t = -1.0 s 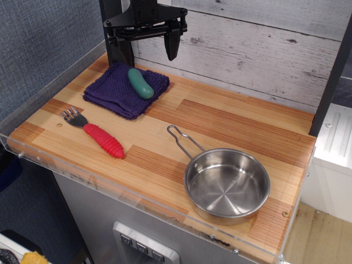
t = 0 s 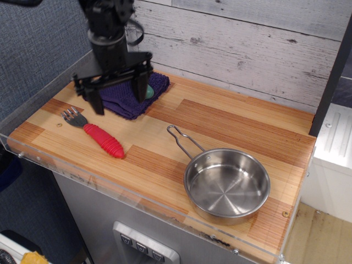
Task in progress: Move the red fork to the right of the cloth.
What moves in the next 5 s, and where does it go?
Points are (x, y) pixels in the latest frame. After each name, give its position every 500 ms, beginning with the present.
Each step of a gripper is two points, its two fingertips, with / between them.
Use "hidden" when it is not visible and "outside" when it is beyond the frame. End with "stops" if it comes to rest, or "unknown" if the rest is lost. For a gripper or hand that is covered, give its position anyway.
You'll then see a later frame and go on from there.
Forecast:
red-handled fork: (94, 133) (94, 133) (94, 133) (92, 133) (88, 131) (120, 92) (169, 73) (211, 87) (236, 111) (241, 117) (242, 119)
black robot gripper: (101, 114)/(141, 102) (84, 140)/(123, 124) (78, 155)/(114, 137) (84, 146)/(103, 137) (80, 144)/(97, 134) (113, 103)/(128, 92) (167, 85)/(181, 71) (210, 100)/(224, 87) (235, 123)/(248, 110) (240, 129)/(254, 117) (232, 133)/(257, 118)

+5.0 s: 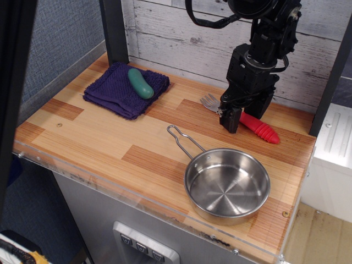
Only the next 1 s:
black robot gripper: (232, 133)/(257, 118) (240, 125)/(267, 111) (235, 103)/(266, 86)

